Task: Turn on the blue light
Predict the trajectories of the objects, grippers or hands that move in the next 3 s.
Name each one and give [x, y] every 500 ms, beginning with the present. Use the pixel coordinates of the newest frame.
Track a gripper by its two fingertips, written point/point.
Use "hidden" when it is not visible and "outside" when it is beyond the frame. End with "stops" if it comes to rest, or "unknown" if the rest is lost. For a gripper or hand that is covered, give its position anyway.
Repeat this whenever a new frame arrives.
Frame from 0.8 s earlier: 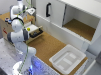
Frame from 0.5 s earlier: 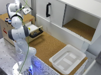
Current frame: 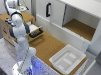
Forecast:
gripper: [18, 15]/[13, 16] [14, 13]/[9, 15] [12, 13]/[7, 14] [11, 14]/[8, 15] [10, 16]/[10, 16] [11, 18]/[11, 18] [11, 16]/[11, 16]

